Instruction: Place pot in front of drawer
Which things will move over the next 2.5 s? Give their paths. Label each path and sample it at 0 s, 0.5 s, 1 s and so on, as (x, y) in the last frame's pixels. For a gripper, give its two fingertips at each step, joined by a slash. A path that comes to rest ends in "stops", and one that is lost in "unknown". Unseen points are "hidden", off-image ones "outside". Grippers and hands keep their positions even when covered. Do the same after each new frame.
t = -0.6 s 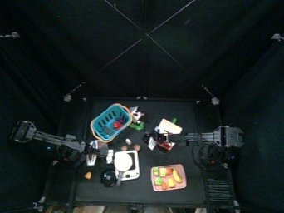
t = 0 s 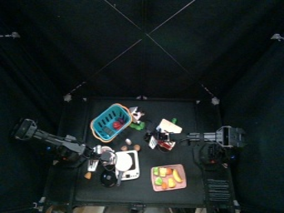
white pot with pink food: (106, 153) (115, 151) (131, 148) (144, 149) (147, 150) (150, 152)
robot's left gripper: (105, 164)/(105, 166) (114, 163)/(114, 165) (133, 158)/(132, 160) (147, 160)/(146, 161) (150, 160)/(149, 162) (151, 158)/(150, 164)
robot's right gripper: (142, 140)/(144, 135) (145, 138)/(147, 133) (150, 136)/(153, 131) (155, 135)/(158, 130) stops

